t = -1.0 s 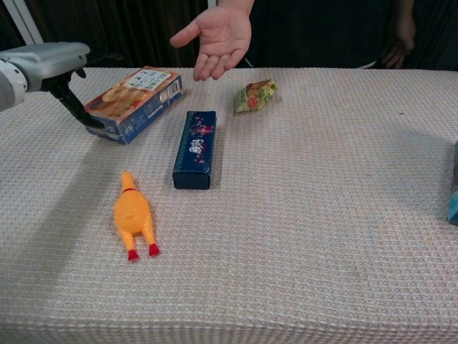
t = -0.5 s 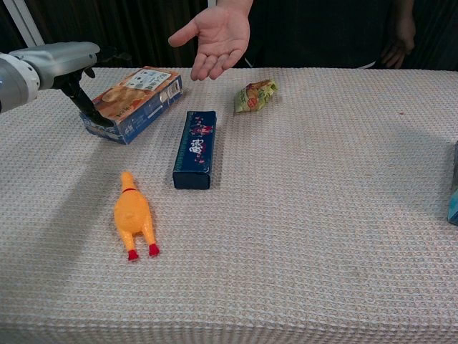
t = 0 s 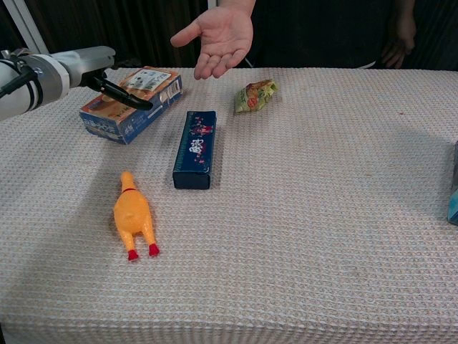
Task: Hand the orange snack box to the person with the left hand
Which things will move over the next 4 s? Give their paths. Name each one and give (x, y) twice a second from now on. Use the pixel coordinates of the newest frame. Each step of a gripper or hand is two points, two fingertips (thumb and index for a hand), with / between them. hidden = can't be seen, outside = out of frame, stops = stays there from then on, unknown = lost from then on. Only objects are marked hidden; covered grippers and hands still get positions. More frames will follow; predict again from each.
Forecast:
orange and blue snack box: (132, 104) (132, 104) (130, 103) (89, 53) (83, 8) (149, 9) (202, 32) (198, 21) (203, 20)
left gripper: (151, 107)/(140, 63) (144, 115)/(128, 74) (129, 125)/(119, 79) (77, 81)/(68, 25) outside outside (172, 61)/(156, 4) (151, 44)/(132, 0) outside
human hand on the left: (172, 42)/(197, 78) (173, 43)/(197, 77) (172, 43)/(196, 78) (175, 43)/(199, 80) (164, 42)/(186, 79) (158, 40)/(178, 78) (158, 40)/(178, 83) (153, 30)/(171, 70) (162, 29)/(180, 70)

